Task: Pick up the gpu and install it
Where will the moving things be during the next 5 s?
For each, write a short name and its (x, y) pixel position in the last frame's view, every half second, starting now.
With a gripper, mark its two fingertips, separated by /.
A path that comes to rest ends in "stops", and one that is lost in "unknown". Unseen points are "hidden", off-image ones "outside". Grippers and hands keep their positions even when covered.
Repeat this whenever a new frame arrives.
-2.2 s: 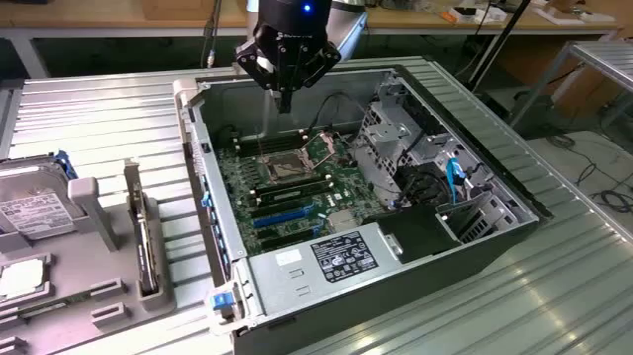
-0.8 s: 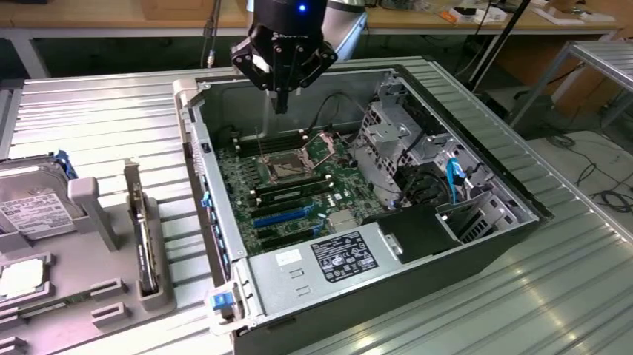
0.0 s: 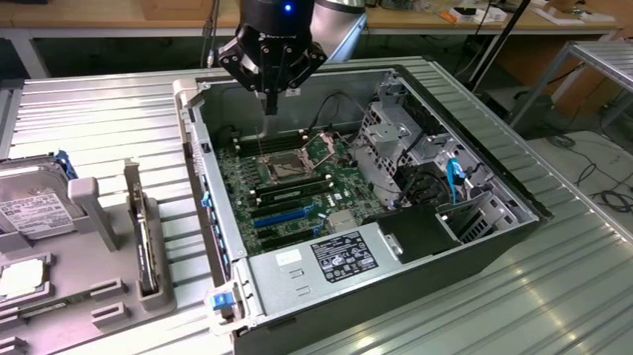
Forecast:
gripper: (269, 109)/(269, 109) (264, 110)/(263, 110) (256, 111)/(255, 111) (245, 112)/(245, 112) (217, 116)/(217, 116) (195, 124)/(195, 124) (173, 132)/(172, 132) (148, 140)/(148, 140) (121, 150)/(121, 150) (126, 150)/(113, 151) (139, 147)/(99, 152)

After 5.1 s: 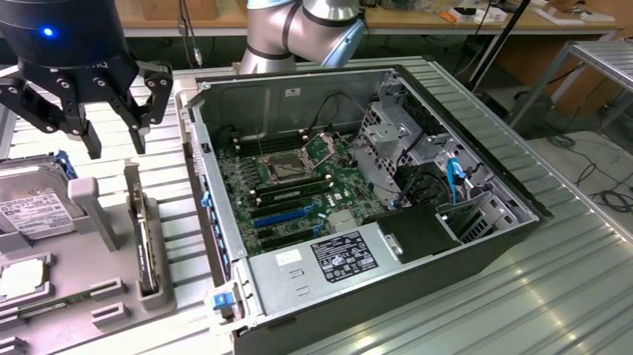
gripper: (139, 147)/(99, 152) (139, 147)/(99, 152) (139, 147)/(99, 152) (139, 147)/(99, 152) (141, 154)/(101, 159) (142, 161)/(104, 167) (142, 164)/(105, 173) (143, 168)/(107, 178) (146, 176)/(110, 185) (149, 189)/(113, 199) (151, 206)/(116, 216)

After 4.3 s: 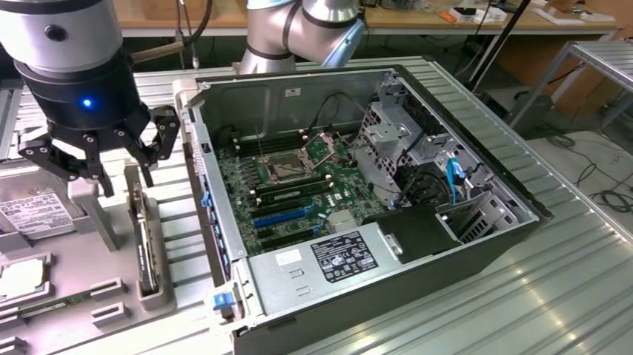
gripper: (147, 181)/(111, 190) (151, 200)/(115, 210) (151, 211)/(116, 222) (151, 221)/(117, 231) (151, 232)/(117, 242) (152, 240)/(118, 251) (158, 244)/(126, 254) (160, 248)/(128, 257) (160, 248)/(128, 257) (165, 246)/(122, 257) (165, 246)/(122, 257)

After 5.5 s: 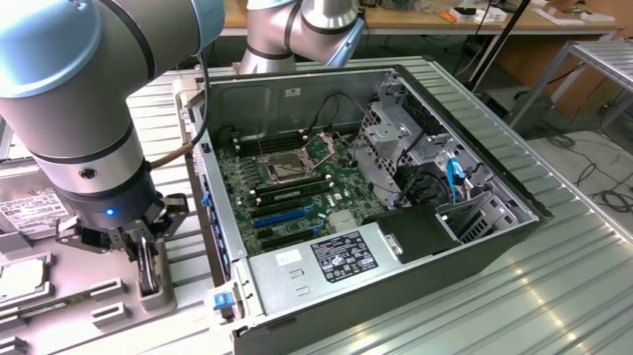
graphics card: (144, 242) (144, 242) (144, 242) (144, 242) (144, 242) (144, 241) (144, 241) (143, 241) (141, 237) (139, 234) (136, 230)
gripper: (155, 250)/(133, 256) (152, 251)/(137, 255) (152, 251)/(138, 255) (152, 251)/(138, 255) (152, 251)/(138, 255) (152, 251)/(138, 255) (152, 251)/(138, 255) (151, 250)/(137, 254) (149, 246)/(135, 249) (147, 241)/(133, 245) (145, 235)/(130, 239)

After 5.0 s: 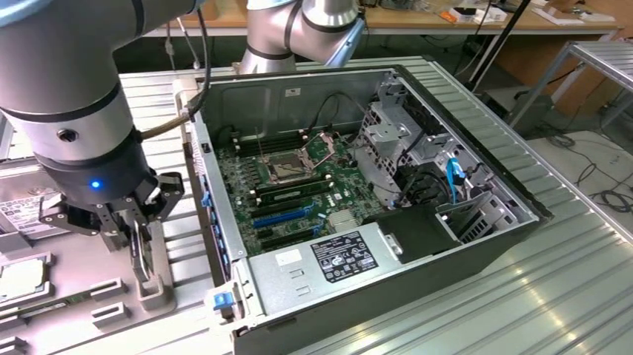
graphics card: (136, 230) (134, 226) (132, 222) (132, 222) (131, 220) (128, 215) (126, 211) (123, 206) (117, 193) (112, 179) (115, 167)
gripper: (145, 235)/(130, 239) (143, 230)/(127, 233) (141, 225)/(125, 229) (141, 225)/(125, 229) (141, 225)/(125, 229) (139, 222)/(123, 225) (137, 216)/(121, 220) (133, 205)/(115, 209) (128, 193)/(110, 197) (118, 168)/(97, 172) (112, 153)/(90, 157)

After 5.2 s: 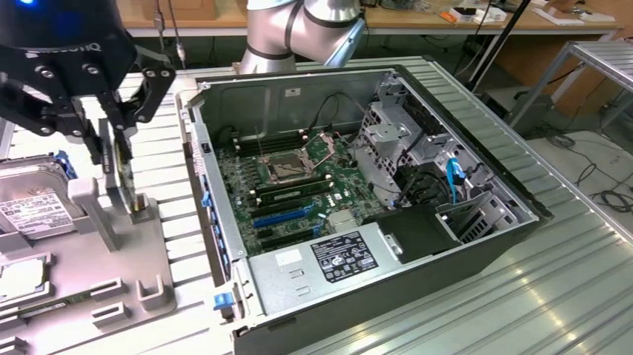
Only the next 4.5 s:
graphics card: (116, 162) (156, 154) (187, 148) (219, 144) (250, 141) (280, 138) (305, 136) (325, 134) (339, 132) (349, 129)
gripper: (124, 152)/(103, 155) (168, 147)/(149, 150) (203, 143)/(186, 146) (233, 140)/(217, 142) (262, 136)/(247, 139) (290, 133)/(276, 136) (314, 130)/(301, 133) (333, 128)/(320, 130) (357, 125)/(345, 127) (359, 125)/(347, 127)

